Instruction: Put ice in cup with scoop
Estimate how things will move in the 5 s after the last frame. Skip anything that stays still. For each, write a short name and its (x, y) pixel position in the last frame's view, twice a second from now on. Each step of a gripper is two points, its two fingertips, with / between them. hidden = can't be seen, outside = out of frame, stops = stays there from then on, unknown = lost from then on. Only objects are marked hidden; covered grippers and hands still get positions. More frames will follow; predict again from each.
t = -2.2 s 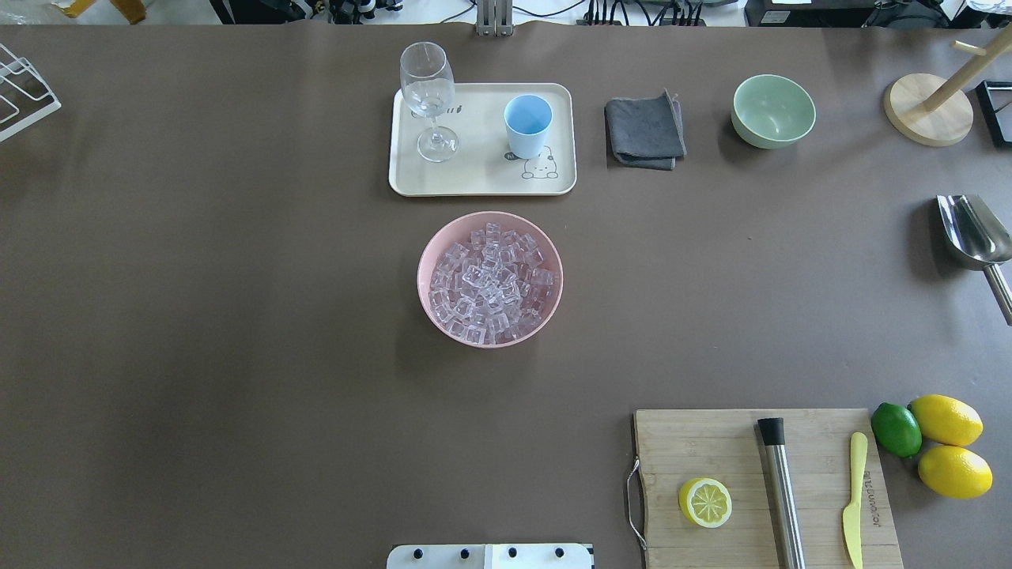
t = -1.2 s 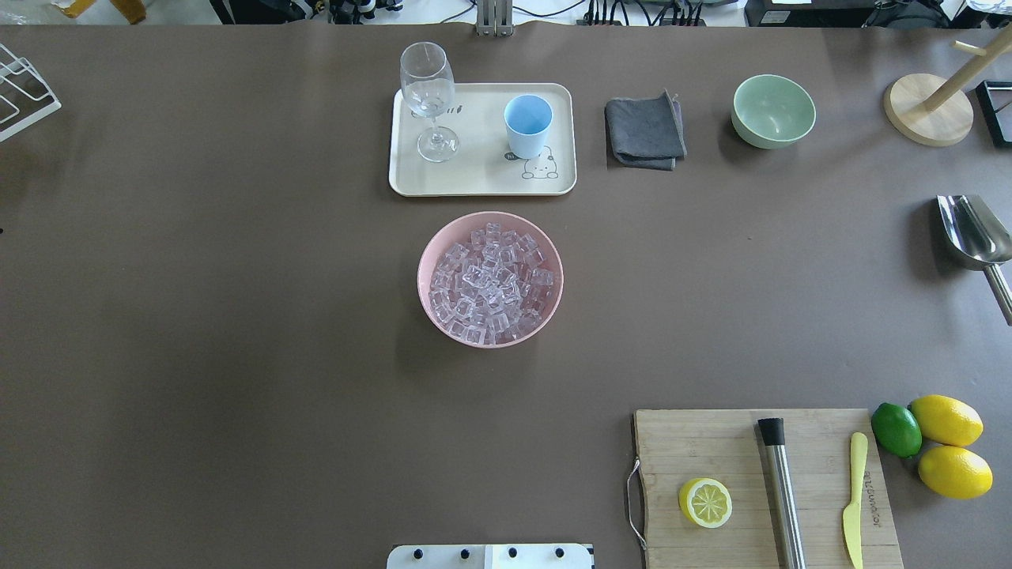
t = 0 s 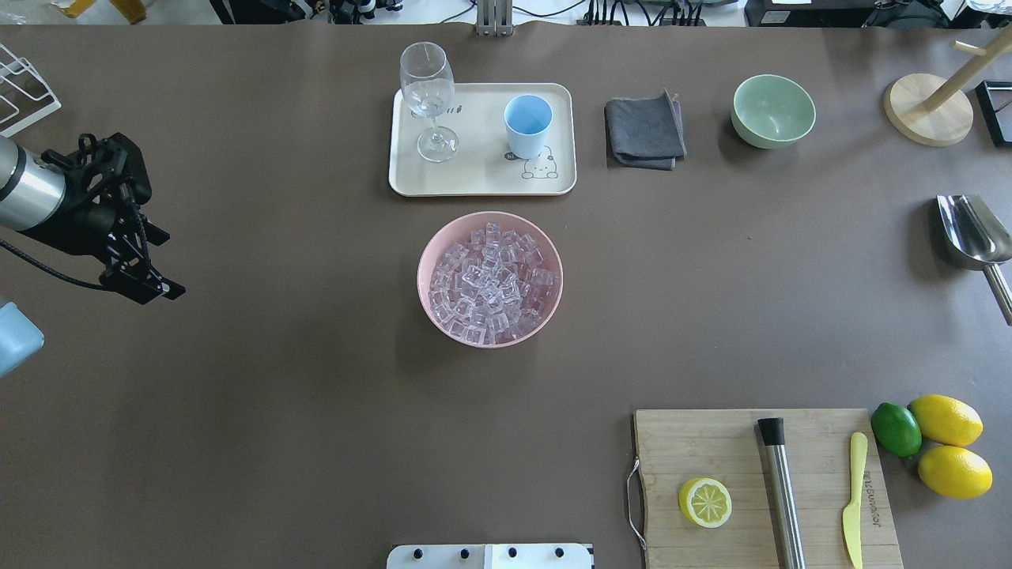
metal scoop: (980, 245) (980, 245) (980, 245) (980, 245) (980, 245) (980, 245) (977, 248) (975, 251) (982, 235) (994, 211) (973, 180)
left gripper: (168, 237)/(183, 291) (232, 250)/(241, 305) (278, 250)/(280, 307) (314, 244)/(309, 304) (348, 252)/(343, 313) (378, 260)/(374, 322) (391, 266)/(389, 327) (404, 272)/(405, 332) (410, 272)/(413, 332) stops
right gripper: outside (1009, 280)/(1010, 286) (1003, 288)/(1008, 291) (994, 300)/(1002, 297) (986, 304)/(996, 299) (979, 307)/(990, 301) (983, 313)/(993, 306) (986, 318)/(995, 311) outside outside outside

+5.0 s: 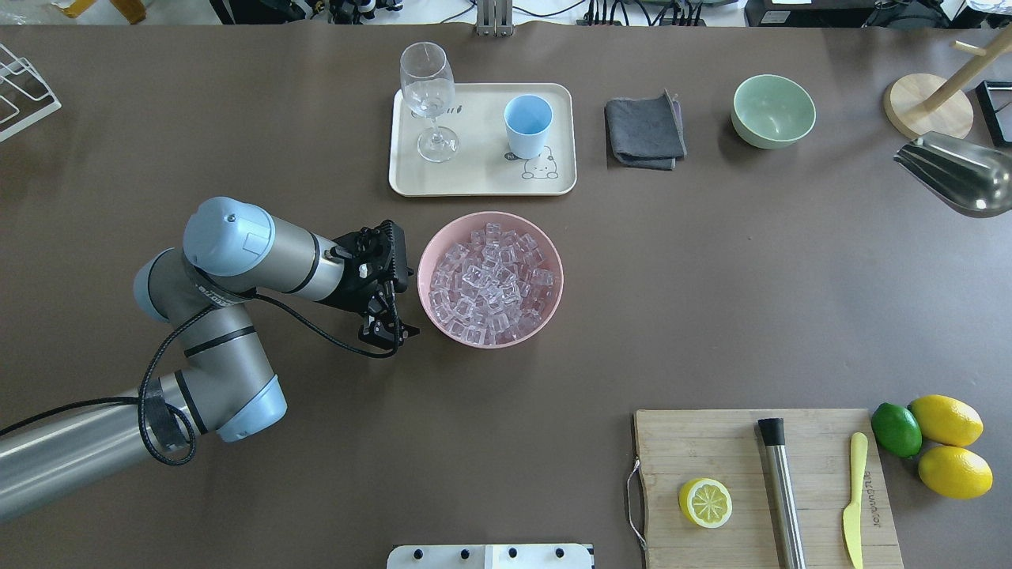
metal scoop: (974, 180) (910, 167) (856, 174) (820, 187) (801, 196) (742, 203) (669, 207) (629, 216) (610, 233) (590, 250) (570, 262)
right gripper: outside outside (964, 181)/(967, 160) (930, 187)/(933, 167) (912, 196)/(915, 175) (849, 205)/(852, 185) (768, 207)/(769, 189) (713, 213)/(713, 195) (676, 229)/(676, 212) (639, 246)/(639, 230) (610, 253)/(610, 237)

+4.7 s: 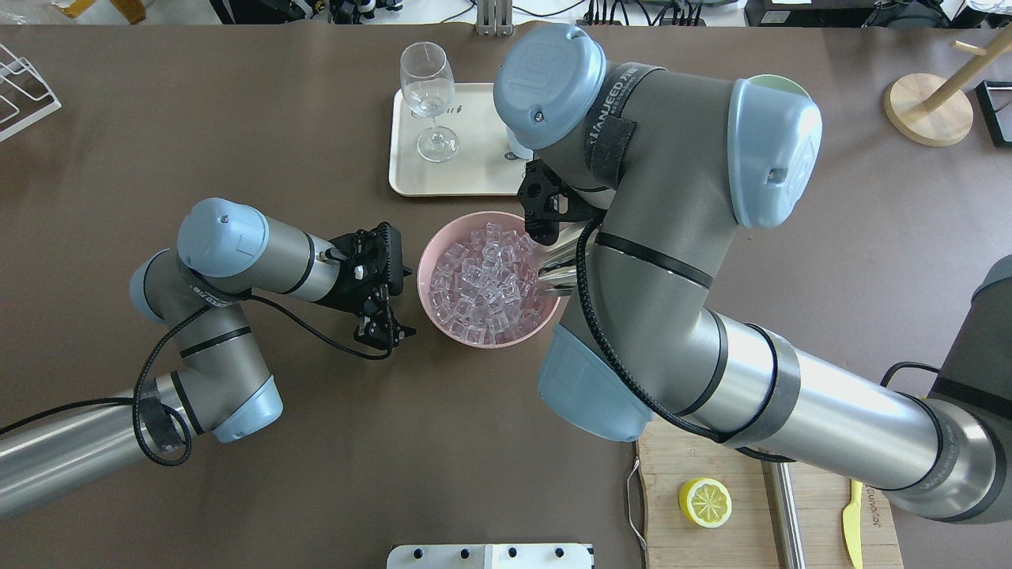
metal scoop: (582, 258) (561, 265) (546, 268) (537, 270) (533, 272) (536, 273) (535, 278) (531, 280) (523, 279) (517, 279) (509, 285)
cluster of clear ice cubes: (487, 283) (487, 283) (487, 283) (482, 283) (478, 283) (473, 283) (469, 283) stops
single clear ice cube: (441, 288) (441, 288) (441, 288) (437, 288) (433, 288) (430, 286) (427, 285) (420, 284) (413, 286) hidden hidden
right gripper: (623, 253)/(623, 237) (600, 253)/(600, 237) (584, 256)/(584, 240) (577, 257)/(577, 241) (579, 261)/(579, 245) (587, 265)/(587, 249) (595, 273)/(595, 257) (601, 278)/(601, 262) (604, 281)/(604, 266) (606, 286)/(606, 270) (602, 293)/(602, 277)

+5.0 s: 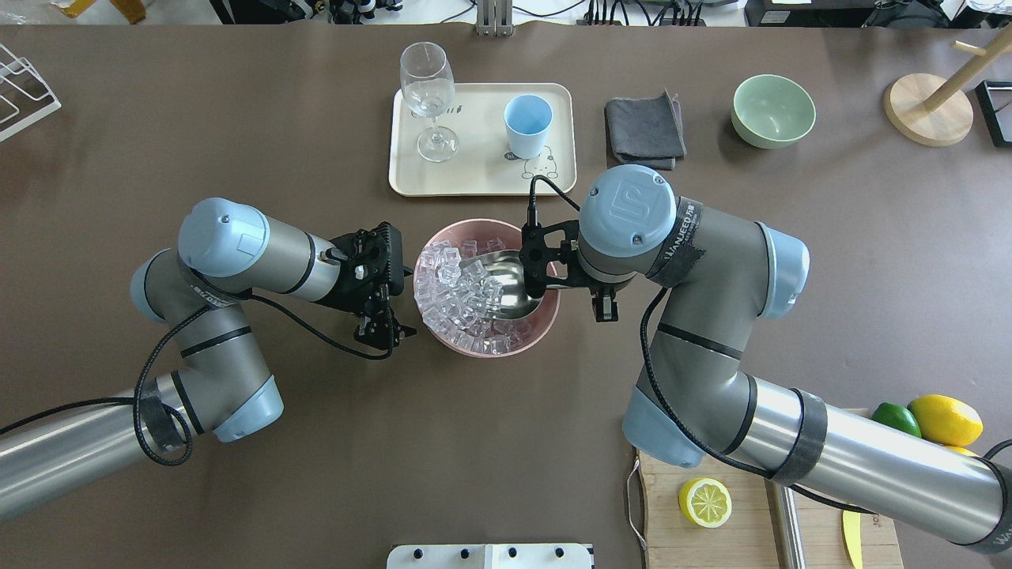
metal scoop: (509, 284) (504, 291) (510, 285) (535, 263) (581, 210) (619, 166) (633, 126) (605, 101) (598, 104) (593, 111) (589, 119)
pink bowl of ice: (487, 288) (480, 296) (471, 297) (466, 297) stops
cluster of clear ice cubes: (462, 286) (480, 293) (486, 287) (511, 261) (562, 203) (602, 157) (617, 117) (590, 92) (584, 96) (579, 104) (573, 113)
left gripper: (411, 272)/(414, 332) (411, 272)/(414, 332) (410, 272)/(413, 332) (407, 271)/(410, 331) (395, 267)/(395, 328) (383, 264)/(380, 325) (373, 261)/(370, 321) (364, 255)/(359, 316) (345, 252)/(340, 316) (273, 219)/(276, 281) (195, 183)/(208, 242)
right gripper: (602, 292)/(602, 277) (599, 300)/(599, 284) (606, 296)/(606, 280) (630, 279)/(632, 263) (664, 249)/(671, 235) (682, 217)/(690, 205) (677, 181)/(688, 170) (643, 149)/(654, 138) (630, 149)/(642, 138) (634, 149)/(644, 136) (639, 149)/(647, 135)

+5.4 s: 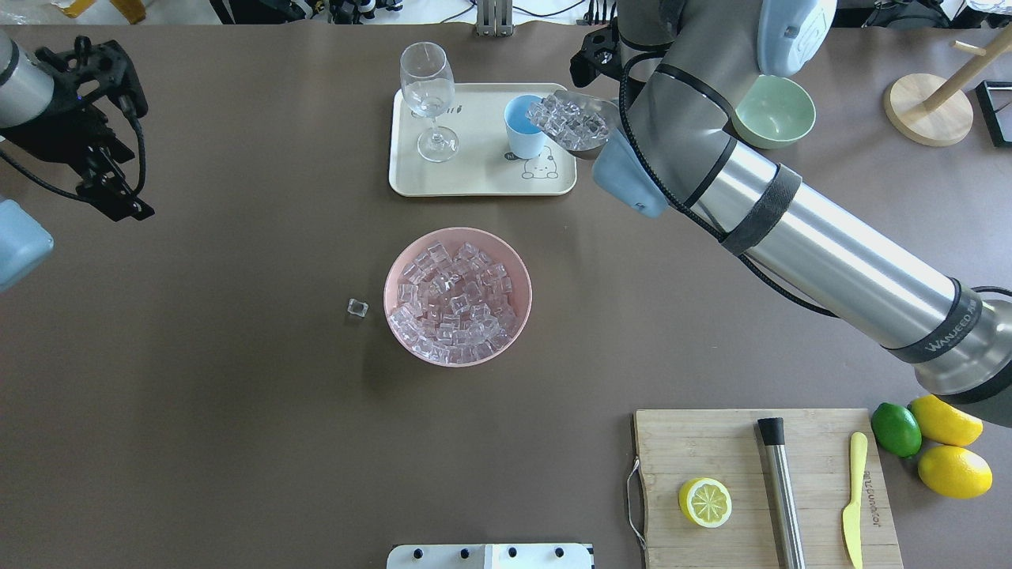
left gripper: (133, 155)/(153, 212) (27, 114)/(58, 164) outside outside outside outside outside outside outside outside outside
right gripper: (644, 149)/(650, 134) (644, 143)/(650, 128) (642, 136)/(648, 122) (640, 129)/(647, 115) (640, 121)/(646, 107) (639, 112)/(645, 98) (637, 102)/(643, 88) (635, 95)/(641, 80) (632, 87)/(638, 73) (630, 81)/(636, 67) (628, 75)/(634, 60)

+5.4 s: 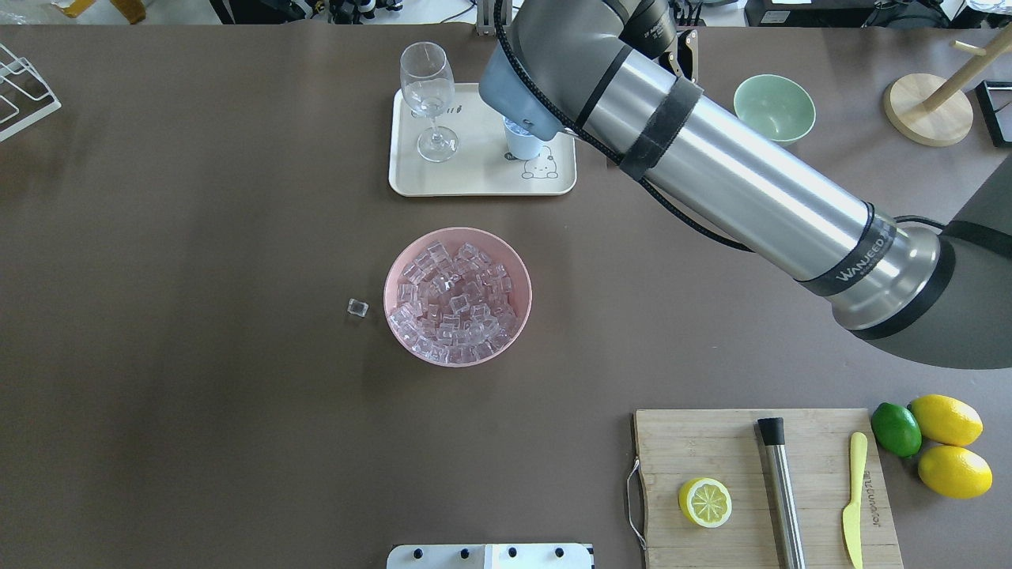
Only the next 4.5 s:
metal scoop: hidden hidden hidden (1006, 186) (1007, 205) (979, 218) (955, 227) (934, 241) stops
right gripper: (626, 70)/(632, 55) outside outside outside outside (979, 296)/(985, 277) (960, 302)/(967, 283) (945, 307)/(952, 288) (956, 301)/(962, 281) (968, 294)/(974, 273)

